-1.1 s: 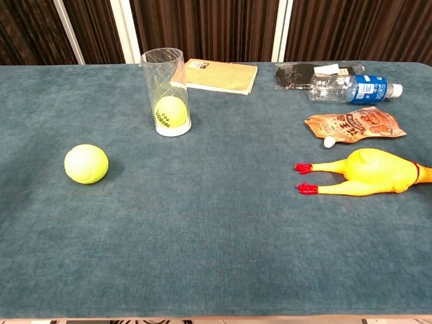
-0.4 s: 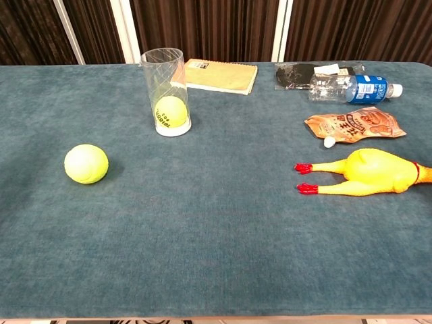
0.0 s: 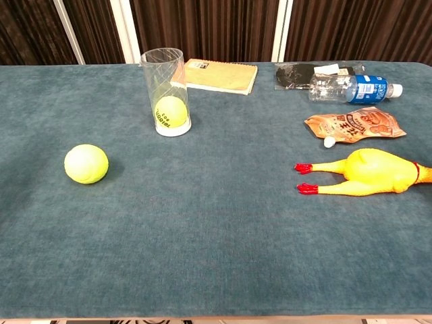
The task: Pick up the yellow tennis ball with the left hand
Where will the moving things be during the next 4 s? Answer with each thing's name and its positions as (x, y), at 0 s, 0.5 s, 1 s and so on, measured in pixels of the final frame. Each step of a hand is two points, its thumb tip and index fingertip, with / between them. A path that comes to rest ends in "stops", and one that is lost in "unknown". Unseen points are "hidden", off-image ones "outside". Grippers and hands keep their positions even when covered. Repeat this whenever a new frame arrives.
yellow tennis ball: (86, 164) (86, 164) (86, 164) (86, 164) (89, 164) (93, 105) (118, 38) (147, 30) (162, 65)
left robot hand: outside outside (36, 163)/(76, 109) (70, 182)/(107, 137) (79, 181)/(107, 149) (85, 124)/(112, 90) (112, 58)/(135, 21) (141, 49)/(160, 11) (153, 47)/(173, 8)

